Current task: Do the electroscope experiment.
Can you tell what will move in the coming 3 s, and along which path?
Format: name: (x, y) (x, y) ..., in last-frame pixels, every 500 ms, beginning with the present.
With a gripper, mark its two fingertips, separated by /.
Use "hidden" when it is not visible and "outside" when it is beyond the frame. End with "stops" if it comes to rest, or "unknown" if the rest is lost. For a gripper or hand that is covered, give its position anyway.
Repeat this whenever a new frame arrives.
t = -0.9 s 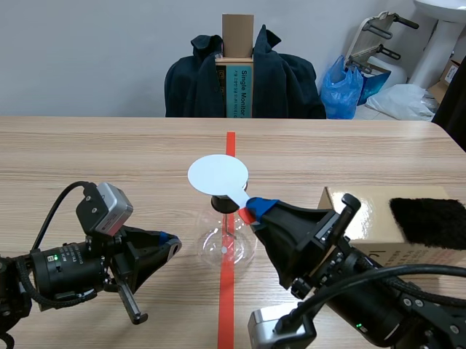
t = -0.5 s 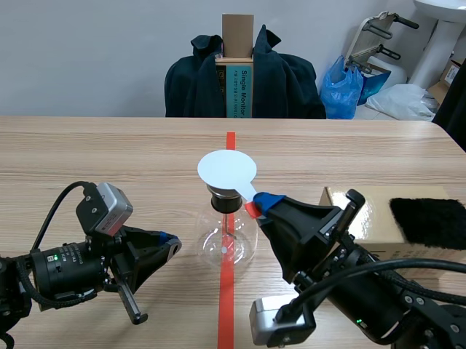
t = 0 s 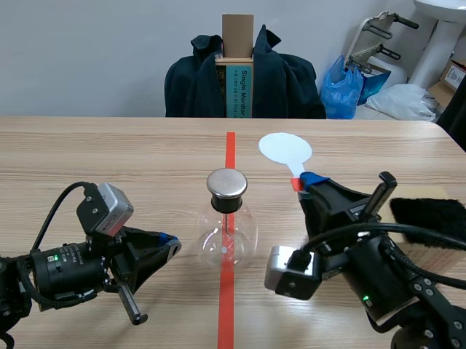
round metal plate with red-taped handle: (288, 153) (374, 106) (451, 94) (423, 163) (383, 214) (386, 216) (380, 222)
robot's left gripper: (175, 242)/(175, 242) (175, 242)/(175, 242) (136, 256)/(136, 256) (89, 218)/(119, 294) stops
robot's right gripper: (302, 183)/(302, 182) (376, 147)/(377, 146) outside (452, 191)/(454, 189) (395, 247)/(395, 246) (399, 260)/(420, 237) (394, 339)/(447, 285)

